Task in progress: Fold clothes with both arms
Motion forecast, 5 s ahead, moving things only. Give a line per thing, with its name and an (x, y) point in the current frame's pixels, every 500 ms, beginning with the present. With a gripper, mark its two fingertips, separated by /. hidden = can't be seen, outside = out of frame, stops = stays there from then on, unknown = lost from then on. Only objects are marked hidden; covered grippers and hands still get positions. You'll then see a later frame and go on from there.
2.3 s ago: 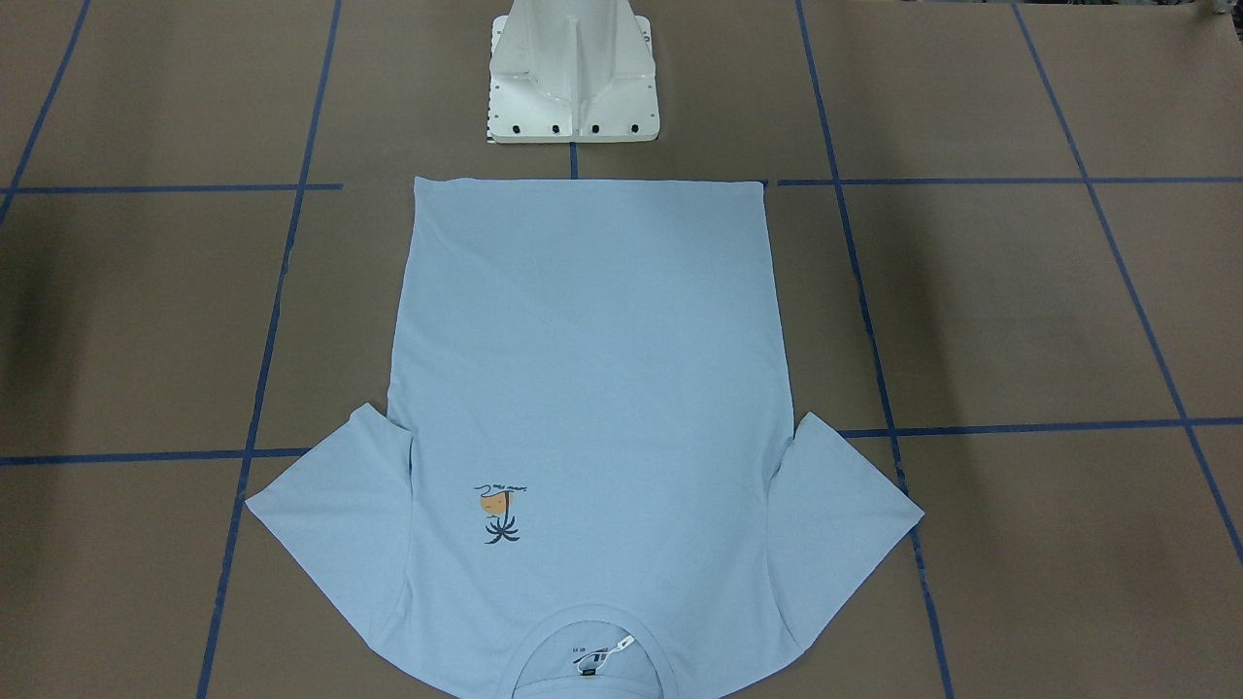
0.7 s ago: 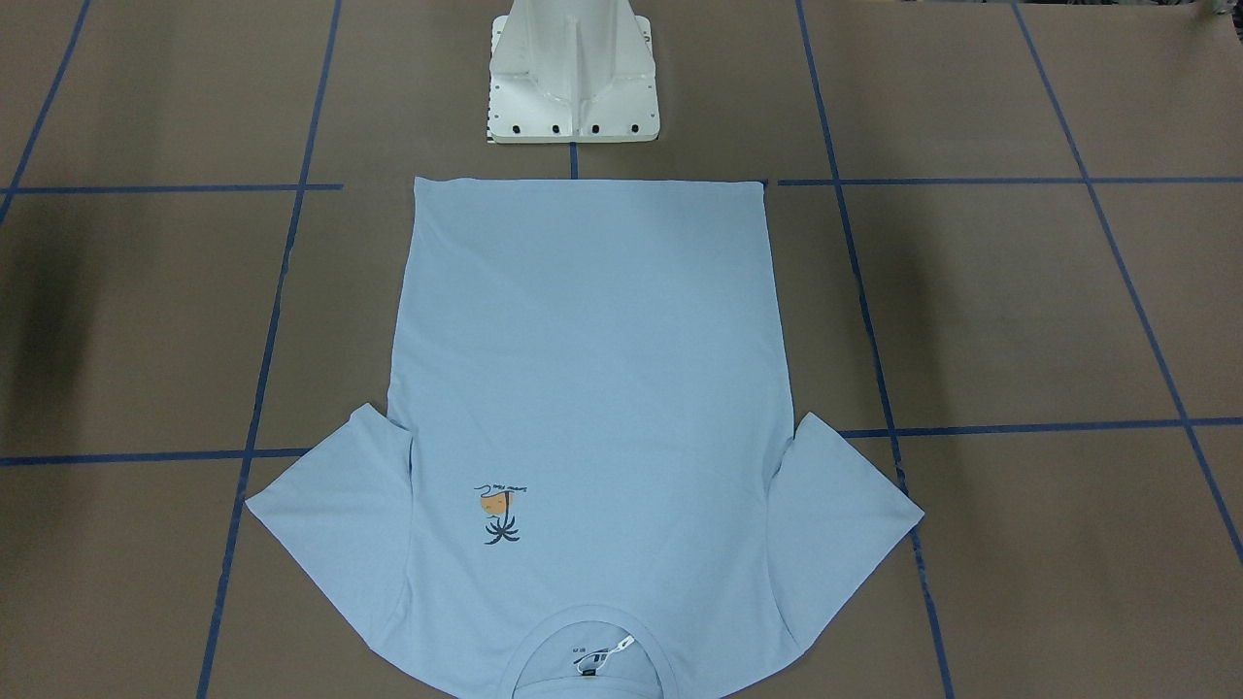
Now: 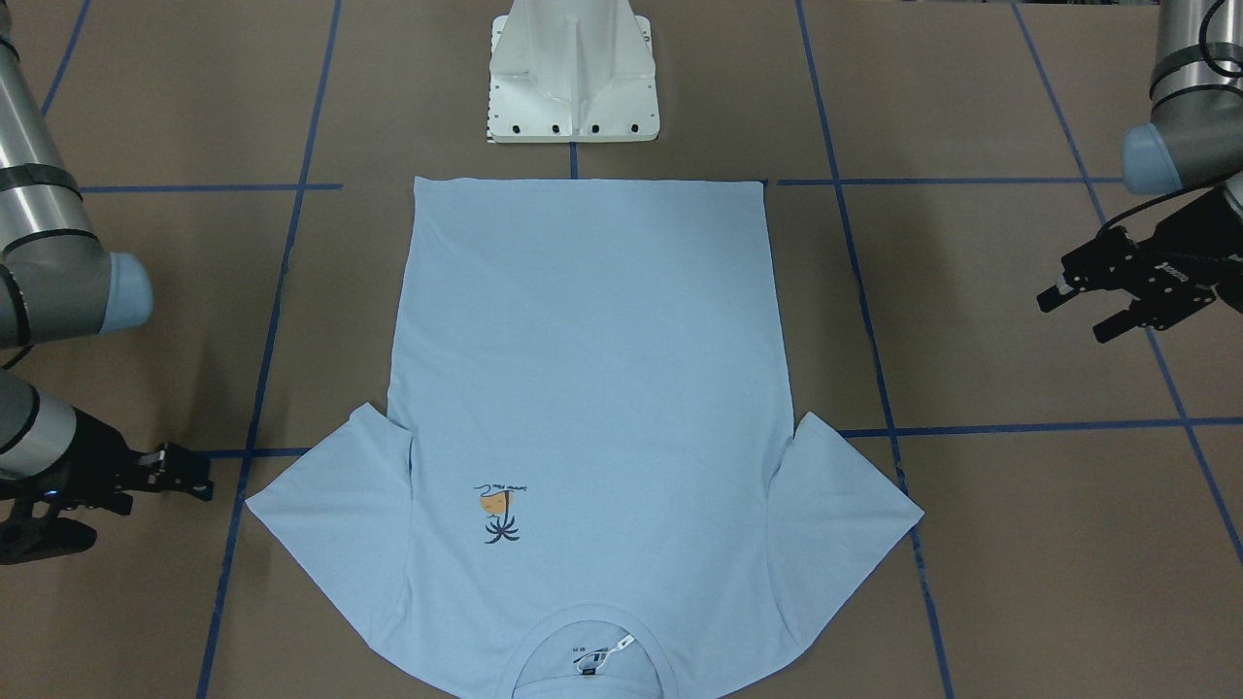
robot's left gripper: (1097, 338)/(1045, 309) (1050, 332)/(999, 300) (1046, 327)/(995, 294) (1051, 316)/(1002, 280) (1054, 312)/(1005, 276) (1054, 313)/(1006, 278) (1053, 316)/(1005, 281) (1027, 373)/(978, 346) (941, 430)/(888, 412) (946, 485)/(887, 474) (935, 501)/(880, 495)
robot's right gripper: (206, 493)/(131, 507) (279, 500)/(208, 503) (289, 502)/(225, 504) (269, 505)/(262, 505) (347, 500)/(346, 500) (447, 515)/(447, 514) (480, 511)/(468, 511) (532, 461)/(468, 463) (507, 379)/(439, 390) (476, 329)/(410, 346) (456, 309)/(391, 328)

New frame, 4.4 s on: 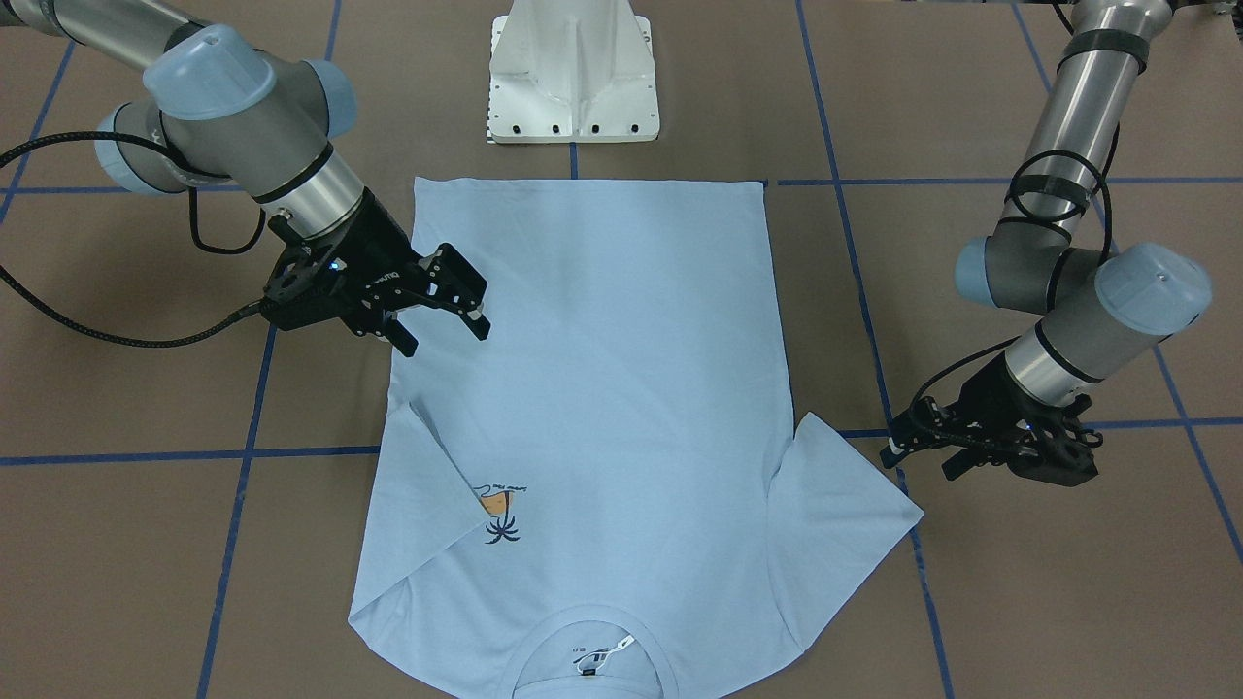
robot's left gripper: (941, 470)/(883, 457) (939, 502)/(884, 495) (926, 502)/(878, 496) (917, 513)/(879, 509) (914, 518)/(880, 516) (889, 522)/(889, 521) (826, 528)/(825, 528) (758, 522)/(757, 522) (710, 511)/(705, 511) (698, 480)/(653, 480) (687, 401)/(632, 395)
robot's right gripper: (486, 338)/(419, 355) (458, 309)/(392, 328) (455, 310)/(390, 329) (454, 313)/(388, 331) (454, 318)/(389, 335) (453, 324)/(389, 339) (453, 323)/(389, 338) (453, 323)/(388, 338) (451, 324)/(387, 339) (459, 322)/(395, 334) (499, 259)/(444, 266)

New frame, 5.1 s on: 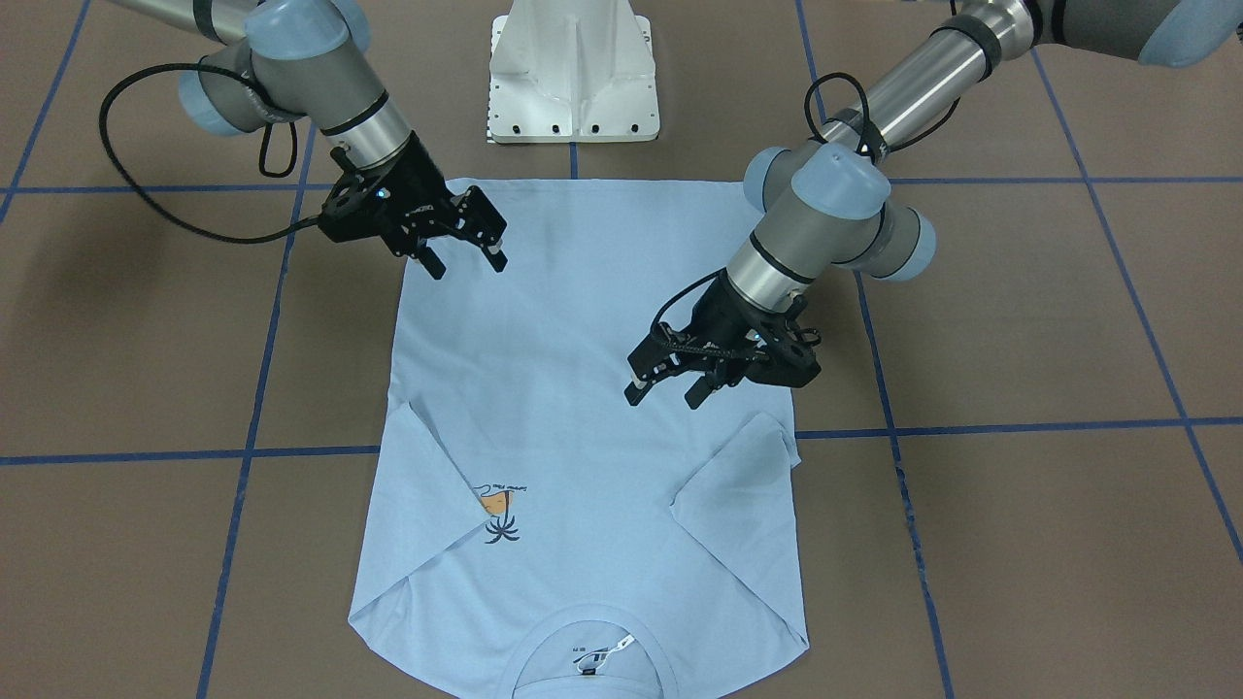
robot's left gripper: (690, 391)/(634, 385) (693, 376)/(638, 369) (694, 376)/(639, 369) (694, 377)/(639, 369) (695, 376)/(640, 369) (700, 374)/(645, 367) (740, 305)/(685, 304) (784, 239)/(734, 243) (775, 219)/(732, 226) (776, 206)/(738, 216) (767, 195)/(735, 205)
robot's right gripper: (493, 247)/(441, 252) (457, 196)/(415, 191) (449, 189)/(413, 179) (443, 192)/(413, 183) (439, 194)/(415, 186) (428, 190)/(427, 189) (436, 182)/(435, 181) stops

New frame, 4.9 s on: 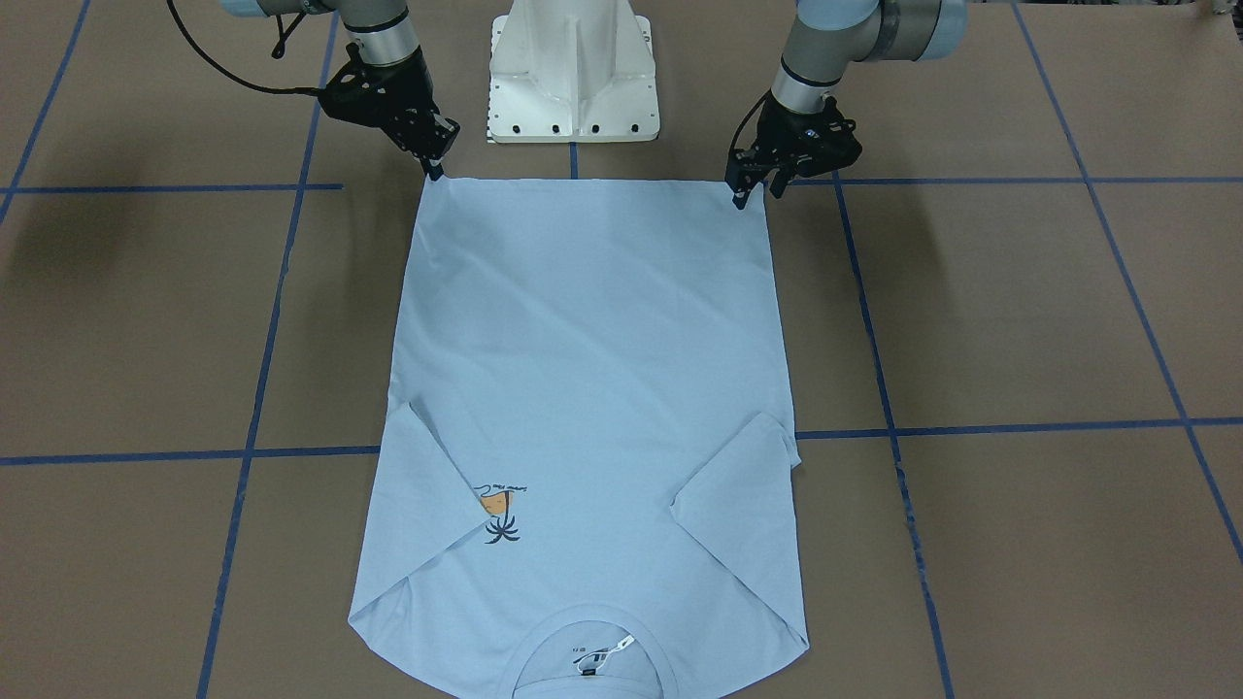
light blue T-shirt: (587, 449) (587, 449) (584, 443) (575, 427) (569, 415) (569, 415) (569, 414) (572, 435) (575, 462) (579, 490) (578, 494)
robot's left gripper: (768, 197)/(735, 206) (766, 190)/(737, 198) (753, 193)/(752, 194) (733, 171)/(732, 171) (706, 142)/(705, 142) (703, 129)/(702, 129) (708, 177)/(707, 177) (730, 277)/(728, 277) (783, 399)/(782, 399) (804, 479)/(803, 479) (803, 519)/(801, 519)
robot's right gripper: (437, 181)/(437, 180) (436, 182)/(435, 182) (434, 184)/(433, 184) (405, 177)/(404, 177) (391, 152)/(390, 151) (387, 160)/(385, 160) (403, 212)/(402, 212) (392, 315)/(391, 315) (364, 442)/(363, 441) (369, 512)/(368, 511) (360, 541)/(359, 541)

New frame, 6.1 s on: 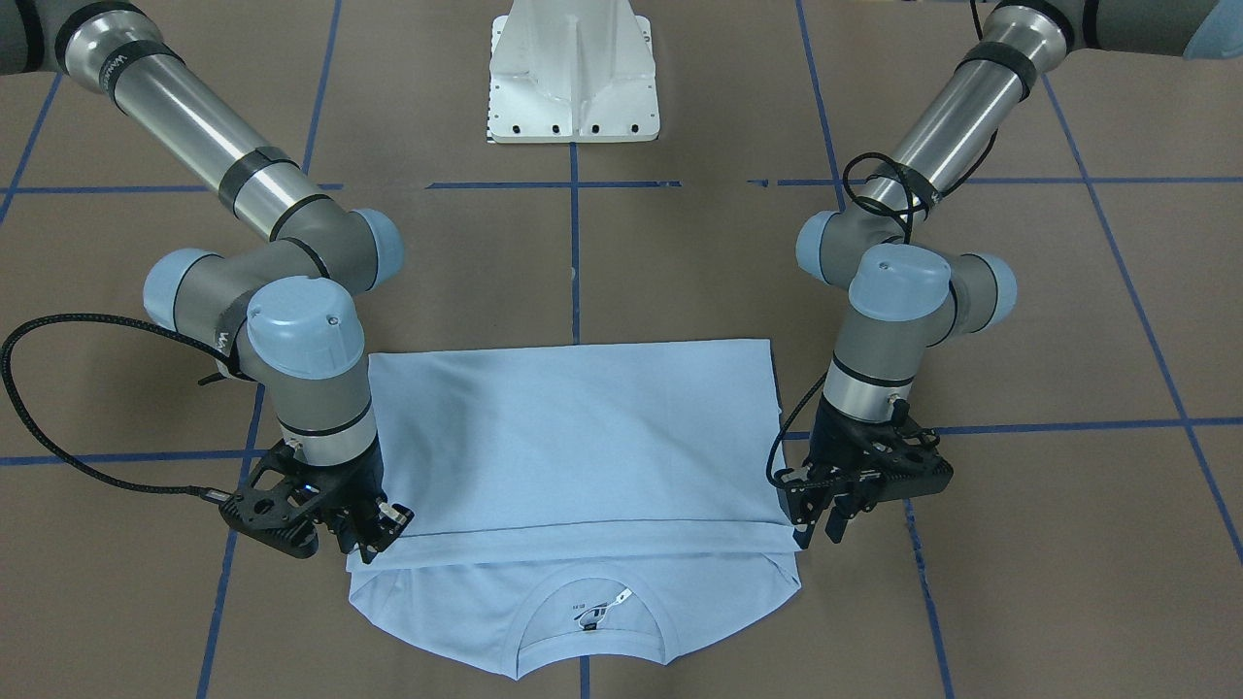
light blue T-shirt: (575, 499) (575, 499) (575, 499) (575, 499) (575, 499) (575, 499) (575, 499) (575, 499) (575, 499) (575, 499) (556, 477)
robot's right gripper: (368, 556)/(354, 549) (400, 507)/(344, 486) (396, 407)/(342, 387) (404, 371)/(357, 352) (392, 367)/(358, 353) (397, 358)/(373, 348) (393, 352)/(386, 349) (389, 351)/(389, 351) (388, 359)/(375, 353) (386, 361)/(372, 355) (378, 357)/(377, 357)

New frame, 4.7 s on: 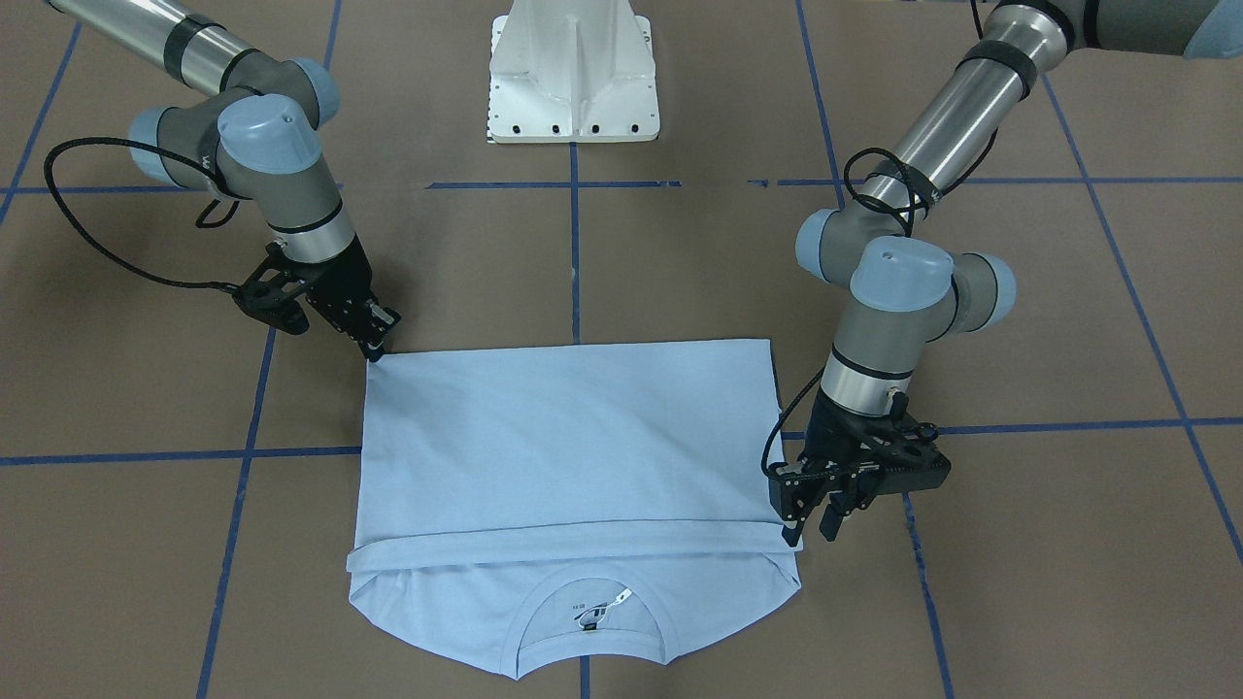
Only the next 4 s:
light blue T-shirt: (575, 499) (546, 466) (518, 431) (471, 344) (465, 327) stops
robot's left gripper: (825, 539)/(790, 543) (822, 536)/(788, 542) (805, 526)/(770, 531) (743, 461)/(703, 460) (709, 363)/(674, 361) (690, 313)/(657, 320) (688, 299)/(656, 308) (697, 295)/(667, 306) (688, 301)/(681, 303)
robot's right gripper: (381, 360)/(375, 357) (375, 348)/(375, 348) (356, 237)/(355, 237) (373, 112)/(371, 112) (398, 113)/(359, 107) (374, 186)/(322, 174) (374, 206)/(323, 193) stops

